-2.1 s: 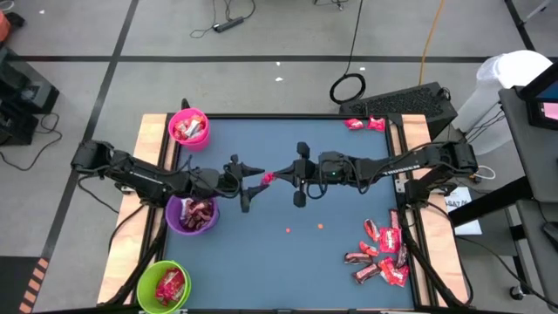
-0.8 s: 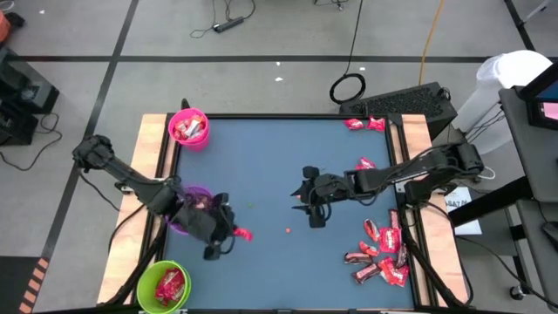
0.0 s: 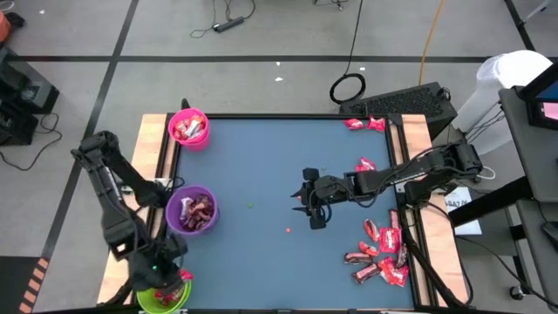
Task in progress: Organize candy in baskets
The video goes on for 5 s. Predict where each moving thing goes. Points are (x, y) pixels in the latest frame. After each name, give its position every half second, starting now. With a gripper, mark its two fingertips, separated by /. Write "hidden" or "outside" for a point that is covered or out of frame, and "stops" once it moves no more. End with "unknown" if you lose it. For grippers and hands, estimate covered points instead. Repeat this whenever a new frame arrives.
red candy packet: (365, 166) (365, 166) (365, 166) (365, 166) (366, 167) (367, 171) (367, 171) (365, 170) (350, 171) (294, 167) (276, 178)
robot's left gripper: (179, 276)/(179, 277) (167, 269)/(169, 272) (170, 264)/(176, 271) (215, 213)/(218, 224) (248, 206)/(248, 217) (262, 191)/(262, 202) (263, 190)/(263, 201) (263, 189)/(263, 200) (264, 187)/(264, 198) (266, 185)/(266, 197) (271, 173)/(274, 188)
robot's right gripper: (293, 208)/(292, 198) (292, 207)/(291, 196) (292, 206)/(291, 196) (293, 199)/(293, 189) (330, 162)/(337, 154) (356, 163)/(369, 154) (361, 170)/(371, 162) (365, 168)/(367, 165) (348, 164)/(349, 163) (293, 167)/(293, 166) (275, 181)/(275, 180)

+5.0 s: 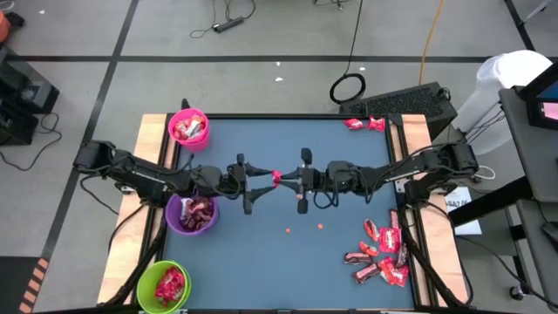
red candy packet: (276, 178) (275, 184) (274, 189) (272, 192) (255, 224) (254, 246) (260, 250) (258, 251) (255, 245) (251, 236) (248, 231)
robot's left gripper: (271, 173)/(274, 188) (274, 175)/(276, 190) (275, 193)/(275, 194) (274, 193)/(274, 193) (256, 216)/(256, 216) (214, 255)/(214, 255) (203, 262)/(203, 262) (204, 264)/(204, 264) (210, 257)/(210, 258) (229, 237)/(229, 247) (244, 217)/(248, 231)
robot's right gripper: (275, 181)/(275, 180) (275, 192)/(275, 191) (275, 194)/(275, 192) (281, 201)/(279, 187) (298, 198)/(298, 185) (297, 200)/(297, 188) (281, 232)/(278, 220) (262, 256)/(258, 238) (259, 252)/(257, 245) (251, 234)/(251, 231) (245, 232)/(245, 229)

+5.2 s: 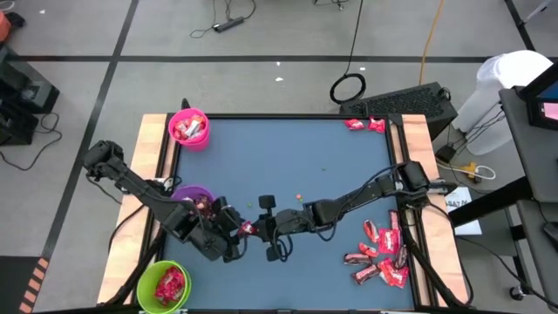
red candy packet: (247, 229) (248, 230) (208, 280) (190, 280) (172, 280) stops
robot's left gripper: (245, 220)/(249, 233) (246, 228)/(246, 229) (212, 275)/(212, 277) (171, 292)/(171, 293) (163, 273)/(167, 282) (190, 253)/(191, 264) (212, 222)/(211, 234) (219, 205)/(219, 217) (225, 202)/(225, 214) (228, 196)/(228, 208) (229, 191)/(230, 203)
robot's right gripper: (246, 233)/(246, 230) (251, 237)/(250, 228) (273, 240)/(270, 228) (272, 237)/(269, 226) (271, 236)/(269, 225) (289, 212)/(288, 201) (319, 161)/(321, 151) (349, 131)/(353, 123) (353, 132)/(357, 124) (356, 126)/(357, 126) (326, 144)/(326, 144)

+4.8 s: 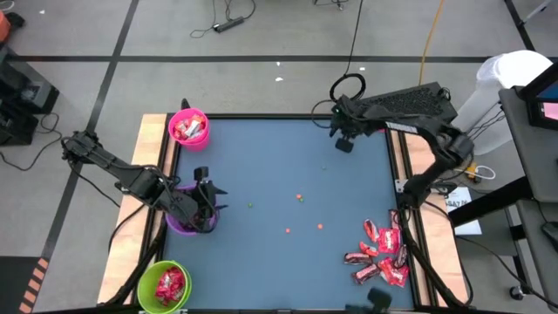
red candy packet: hidden (299, 174) (277, 216) (272, 216) (264, 220) (238, 243) (198, 273) (188, 275) (178, 277) (171, 278) (169, 276)
robot's left gripper: (228, 193)/(229, 205) (240, 195)/(241, 206) (265, 205)/(265, 218) (270, 211)/(270, 223) (270, 215)/(270, 217) (247, 240)/(246, 243) (190, 278)/(190, 281) (169, 284)/(169, 286) (167, 279)/(168, 283) (168, 276)/(171, 285) (203, 231)/(205, 241)
robot's right gripper: (347, 130)/(347, 130) (300, 175)/(300, 174) (279, 217)/(279, 217) (270, 217)/(270, 216) (271, 219)/(269, 213) (289, 235)/(284, 224) (289, 236)/(285, 225) (289, 236)/(285, 225) (289, 236)/(285, 225) (288, 235)/(285, 224) (301, 183)/(304, 173)

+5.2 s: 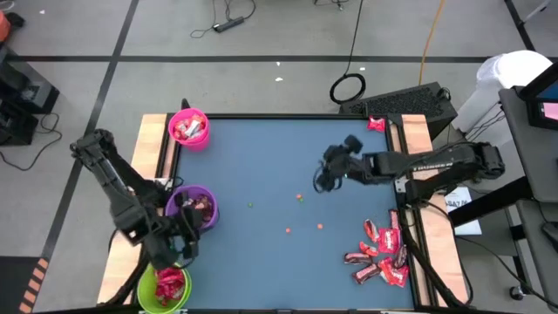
red candy packet: (376, 124) (376, 124) hidden (376, 124) (376, 123) (339, 143) (294, 168) (273, 208) (267, 210) (266, 210) (259, 218)
robot's left gripper: (211, 217)/(213, 227) (236, 213)/(235, 223) (246, 204)/(246, 214) (246, 201)/(246, 211) (246, 201)/(247, 211) (247, 201)/(248, 211) (253, 197)/(254, 214) (264, 196)/(266, 214) (268, 208)/(267, 226) (268, 206)/(268, 215) (263, 214)/(262, 217)
robot's right gripper: (319, 161)/(325, 153) (351, 135)/(360, 129) (367, 129)/(381, 123) (366, 125)/(378, 120) (371, 127)/(375, 125) (345, 124)/(346, 123) (294, 169)/(294, 169) (274, 209)/(274, 208) (268, 210)/(268, 209) (267, 209)/(267, 207) (275, 218)/(274, 207)

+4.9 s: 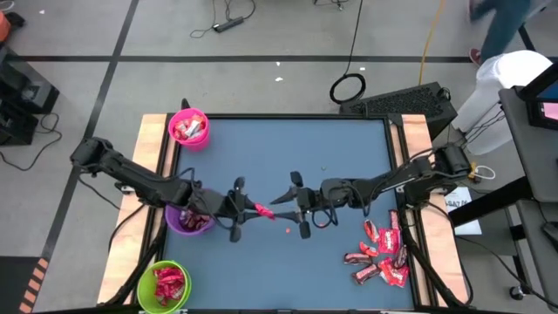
red candy packet: (264, 211) (238, 244) (203, 269) (177, 282) (172, 284) stops
orange-red candy bar: (371, 230) (371, 230) (371, 230) (371, 230) (371, 230) (371, 230) (371, 230) (371, 230) hidden hidden (340, 227)
robot's left gripper: (266, 211)/(266, 214) (242, 240)/(241, 243) (202, 272)/(202, 275) (169, 284)/(170, 286) (165, 287)/(166, 291) (172, 280)/(175, 291) (211, 239)/(212, 252) (242, 235)/(241, 248) (250, 214)/(251, 226) (251, 212)/(252, 224) (254, 215)/(255, 227)
robot's right gripper: (272, 215)/(270, 205) (281, 231)/(279, 220) (281, 230)/(279, 220) (280, 229)/(278, 218) (279, 227)/(277, 217) (280, 228)/(278, 217) (288, 221)/(286, 211) (343, 233)/(349, 223) (373, 236)/(381, 228) (375, 235)/(380, 230) (361, 232)/(362, 232)

